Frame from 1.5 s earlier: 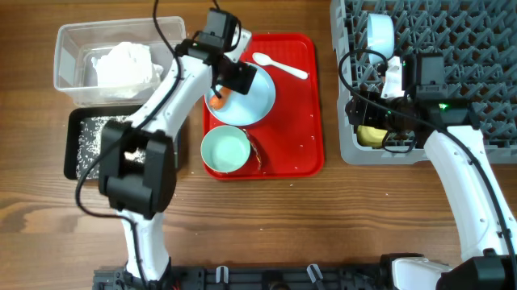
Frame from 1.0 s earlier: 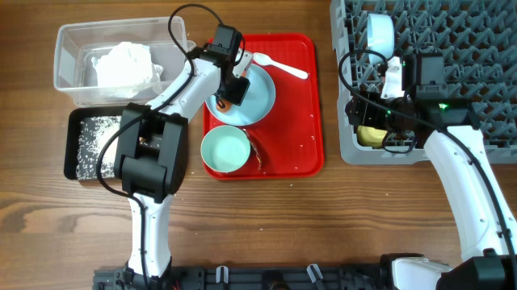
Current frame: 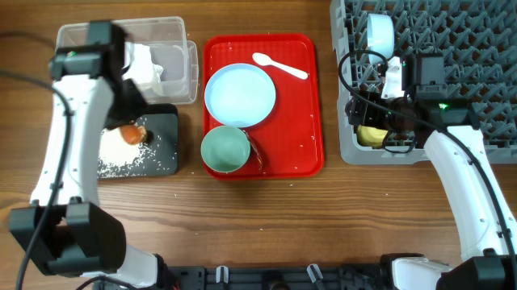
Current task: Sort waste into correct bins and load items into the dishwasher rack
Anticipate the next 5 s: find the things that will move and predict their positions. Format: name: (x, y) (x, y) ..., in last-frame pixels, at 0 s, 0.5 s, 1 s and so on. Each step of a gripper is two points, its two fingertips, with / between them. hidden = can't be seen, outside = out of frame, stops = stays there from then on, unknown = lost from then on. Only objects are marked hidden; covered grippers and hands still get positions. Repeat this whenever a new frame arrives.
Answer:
orange carrot: (115, 129) (116, 144) (118, 159) stops
red wrapper: (254, 151) hidden hidden hidden hidden hidden hidden hidden (124, 75) hidden hidden
green bowl: (225, 149) (225, 149) (225, 149) (225, 149) (225, 149) (225, 149) (225, 149) (225, 149) (225, 149) (225, 149) (281, 126)
robot's left gripper: (124, 120)/(133, 116) (115, 170)/(134, 152) (249, 127)/(278, 133) (258, 156)/(275, 152) (259, 159)/(275, 155) (256, 162)/(275, 156) (266, 156)/(266, 156) (191, 51)/(191, 51) (151, 54)/(188, 41) (166, 80)/(208, 69) (97, 92)/(130, 61)
robot's right gripper: (347, 108)/(378, 114) (348, 110)/(379, 116) (348, 111)/(379, 116) (348, 113)/(380, 119) (348, 113)/(380, 119) (348, 113)/(380, 119) (348, 113)/(380, 119) (348, 112)/(381, 118) (348, 113)/(381, 119) (305, 105)/(333, 107) (232, 148)/(247, 153)

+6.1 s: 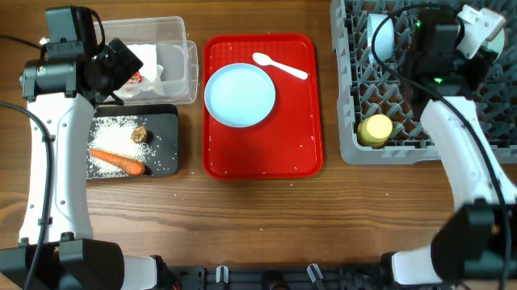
green bowl: (484, 40) (449, 46) (426, 56) (412, 69) (406, 74) stops
light blue plate: (240, 95) (240, 95) (240, 95) (240, 95) (245, 97) (259, 106) (315, 74) (475, 23) (440, 11) (427, 19) (430, 20)
robot's right gripper: (496, 51)/(497, 52) (457, 43)/(457, 43) (397, 72)/(436, 74) (338, 37)/(380, 41) (268, 103)/(292, 102) (292, 114)/(293, 114) (336, 69)/(337, 69) outside outside outside (290, 41)/(335, 21)

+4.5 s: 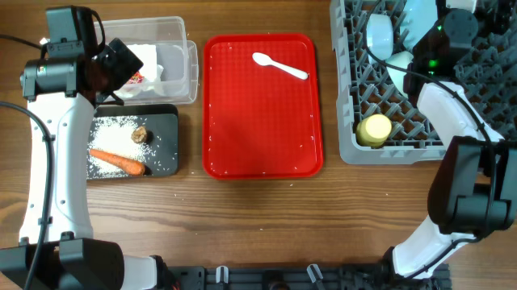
white plastic spoon: (279, 65) (279, 65) (279, 65) (279, 65) (279, 65) (331, 74) (382, 83) (432, 100) hidden (428, 147) hidden
robot's right gripper: outside (290, 41)/(335, 21) (260, 74)/(296, 54) (264, 68)/(282, 50) (271, 66)/(285, 51) (275, 81)/(277, 80) (279, 67)/(281, 66) (444, 85)/(447, 86) (429, 112)/(435, 129) (419, 77)/(465, 99) (420, 140)/(483, 138)

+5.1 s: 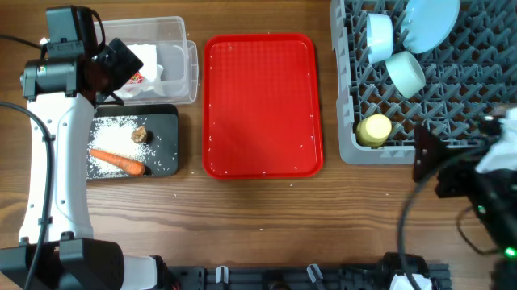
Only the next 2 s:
robot's left gripper: (97, 94)/(131, 63) (97, 94)/(131, 63) (97, 94)/(131, 63) (98, 76)/(141, 61) (133, 157)/(171, 152)
robot's right gripper: (415, 128)/(477, 124) (367, 147)/(413, 138) (362, 152)/(404, 144) stops

